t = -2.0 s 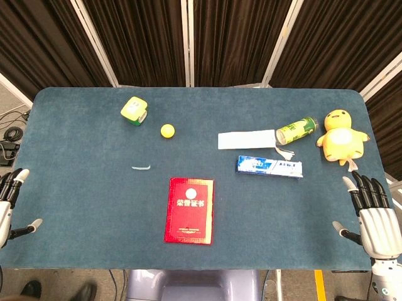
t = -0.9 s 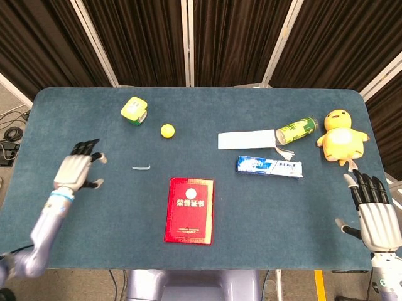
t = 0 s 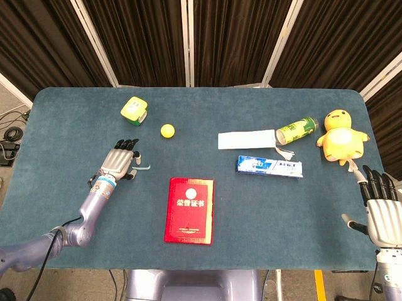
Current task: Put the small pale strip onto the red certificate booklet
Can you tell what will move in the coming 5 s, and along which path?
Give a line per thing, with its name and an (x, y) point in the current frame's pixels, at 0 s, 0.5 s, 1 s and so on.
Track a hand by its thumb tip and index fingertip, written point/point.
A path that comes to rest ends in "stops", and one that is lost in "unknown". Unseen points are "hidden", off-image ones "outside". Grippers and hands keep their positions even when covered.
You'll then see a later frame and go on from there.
small pale strip: (141, 168) (141, 168) (150, 172) (171, 180) (187, 190) (195, 199) stops
left robot hand: (135, 171)/(138, 163) (136, 171)/(139, 166) (147, 173)/(149, 170) (168, 179)/(171, 177) (181, 194)/(188, 188) (178, 209)/(194, 191) (148, 195)/(163, 157) (94, 187)/(93, 139) (65, 195)/(56, 146) stops
right robot hand: (343, 215)/(354, 171) (344, 214)/(355, 170) (345, 214)/(356, 170) (345, 214)/(357, 169) (347, 214)/(361, 170) (349, 213)/(364, 169) (343, 210)/(352, 169) (309, 199)/(302, 173) (250, 195)/(236, 183) (213, 199)/(203, 191) (200, 201)/(188, 193)

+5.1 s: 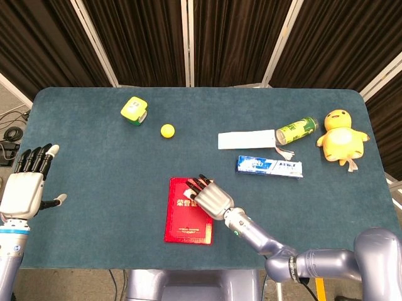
right robot hand: (198, 202)/(185, 194) (200, 202)/(185, 194) (203, 204)/(196, 201) (202, 204)/(195, 200) (199, 203)/(192, 198) (199, 203)/(193, 198) (198, 203)/(192, 198) (198, 203)/(192, 198) (198, 203)/(193, 199) (198, 206)/(192, 201) (216, 193)/(207, 182)

